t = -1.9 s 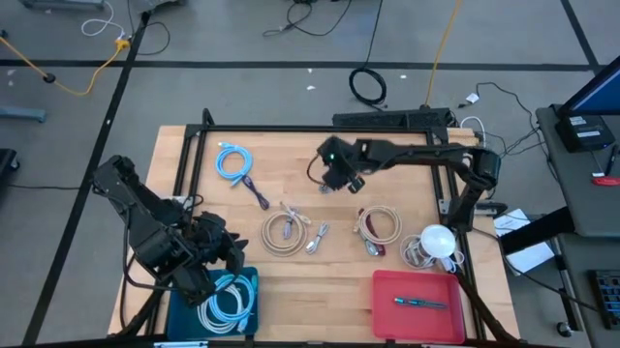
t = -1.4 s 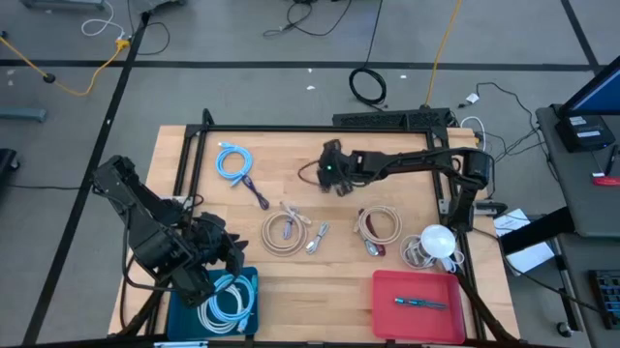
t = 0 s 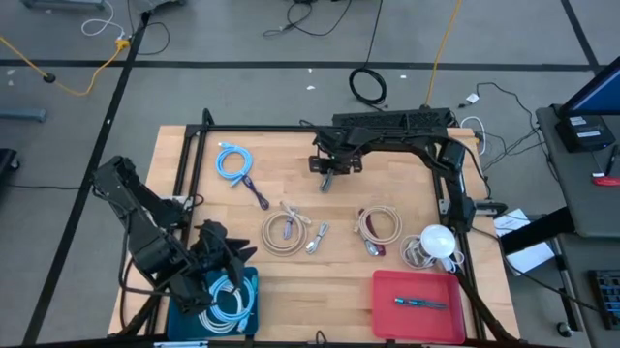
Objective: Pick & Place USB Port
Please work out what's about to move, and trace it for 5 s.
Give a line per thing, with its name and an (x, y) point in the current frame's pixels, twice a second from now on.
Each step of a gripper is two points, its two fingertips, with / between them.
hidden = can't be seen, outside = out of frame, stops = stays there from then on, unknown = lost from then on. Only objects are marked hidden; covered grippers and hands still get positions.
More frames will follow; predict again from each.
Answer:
grey bundled USB cable: (330, 172) (332, 173) (330, 174) (318, 143) (332, 147) (401, 245) (438, 298) (429, 284) (425, 298) (423, 312) (422, 314)
robot's left gripper: (251, 242)/(258, 249) (250, 244)/(256, 251) (250, 244)/(256, 250) (250, 243)/(257, 249) (250, 243)/(257, 249) (252, 243)/(259, 247) (272, 245)/(279, 248) (283, 264)/(290, 267) (286, 274)/(292, 277) stops
robot's right gripper: (322, 174)/(332, 174) (328, 175)/(338, 176) (332, 180)/(333, 180) (294, 153)/(294, 153) (334, 139)/(333, 139) (431, 254)/(430, 253) (453, 289)/(452, 289) (437, 276)/(437, 276) (429, 303)/(429, 303) (432, 315)/(432, 314) (431, 325)/(431, 315)

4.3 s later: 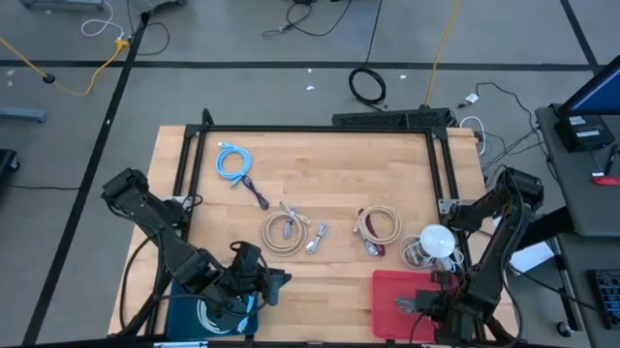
robot's left gripper: (286, 273)/(292, 277) (287, 274)/(294, 278) (288, 271)/(294, 275) (295, 251)/(302, 253) (293, 207)/(301, 211) (274, 152)/(282, 157) (219, 132)/(230, 132) (210, 152)/(224, 153) (211, 169)/(225, 164) stops
robot's right gripper: (432, 314)/(432, 313) (431, 320)/(431, 316) (423, 328)/(422, 314) (373, 244)/(371, 233) (393, 103)/(394, 99) (323, 160)/(325, 154) (316, 192)/(317, 184) (316, 201)/(317, 192) (316, 209)/(317, 200) stops

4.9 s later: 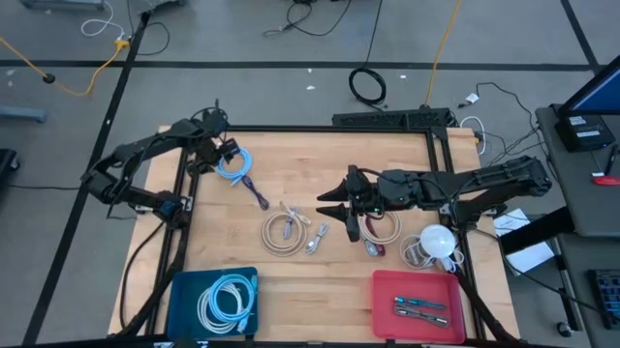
light blue coiled cable: (233, 162) (233, 162) (233, 163) (233, 164) (233, 165) (218, 172) (187, 213) (227, 270) (218, 303) (208, 306) (208, 304)
robot's left gripper: (215, 171)/(228, 164) (219, 176)/(232, 170) (219, 180)/(232, 174) (225, 181)/(226, 180) (225, 167)/(225, 167) (212, 186)/(212, 186) (187, 201)/(187, 201) (236, 249)/(236, 250) (219, 274)/(218, 274) (218, 288)/(218, 288) (209, 283)/(209, 284)
robot's right gripper: (316, 209)/(317, 200) (316, 211)/(317, 202) (317, 212)/(318, 203) (317, 212)/(318, 203) (317, 214)/(318, 204) (323, 212)/(324, 202) (327, 207)/(328, 197) (328, 206)/(330, 197) (329, 208)/(331, 199) (330, 210)/(331, 201) (331, 219)/(332, 210)

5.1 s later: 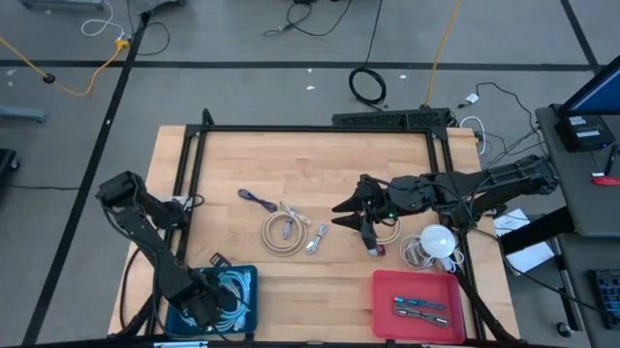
robot's left gripper: (208, 282)/(208, 283) (217, 293)/(213, 299) (217, 294)/(213, 305) (210, 291)/(208, 307) (211, 296)/(219, 309) (205, 294)/(213, 307) (199, 292)/(212, 315) (206, 287)/(213, 313) (204, 262)/(212, 288) (206, 278)/(215, 303) (215, 271)/(227, 295)

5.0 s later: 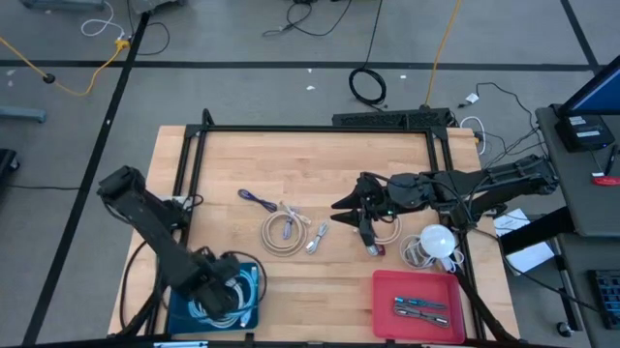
purple bundled USB cable: (258, 200) (258, 200) (258, 200) hidden hidden hidden (263, 195) (265, 195) (266, 195) (268, 195) (273, 188)
robot's left gripper: (215, 271)/(227, 295) (216, 156)/(228, 162) (212, 130)/(233, 122) (258, 125)/(273, 133) (293, 211)/(289, 229) (251, 183)/(263, 204) (256, 193)/(272, 194) (270, 187)/(280, 186) (260, 200)/(271, 197) (258, 203)/(270, 201) (272, 191)/(273, 191)
robot's right gripper: (331, 217)/(331, 208) (330, 213)/(331, 204) (330, 202)/(332, 194) (330, 202)/(332, 194) (330, 203)/(332, 194) (330, 203)/(332, 195) (329, 204)/(332, 196) (338, 230)/(337, 220) (345, 224)/(344, 214) (350, 235)/(349, 225) (353, 241)/(351, 231)

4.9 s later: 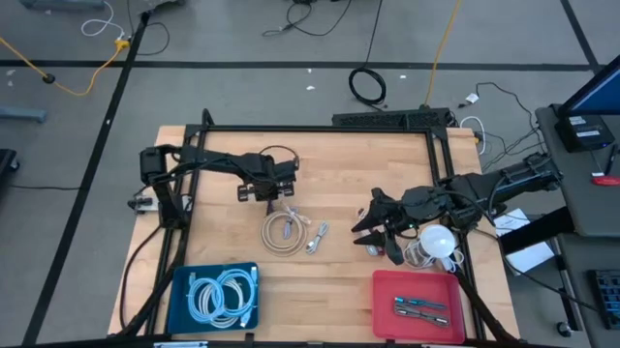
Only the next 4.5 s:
purple bundled USB cable: (269, 195) (286, 159) (306, 186) (333, 195) (340, 195) (344, 215) (399, 295) (415, 304) (410, 305) (410, 306)
robot's left gripper: (270, 198)/(271, 198) (290, 159)/(290, 159) (310, 188)/(310, 188) (336, 197)/(336, 197) (343, 196)/(344, 196) (318, 178)/(316, 183) (271, 196)/(269, 206) (269, 210)/(269, 220) (270, 219)/(272, 229) (277, 222)/(279, 233)
robot's right gripper: (354, 242)/(352, 232) (340, 223)/(338, 214) (338, 213)/(332, 209) (338, 213)/(332, 209) (337, 216)/(336, 215) (345, 235)/(344, 234) (410, 311)/(410, 311) (431, 314)/(431, 314) (433, 323)/(435, 315) (396, 283)/(389, 275)

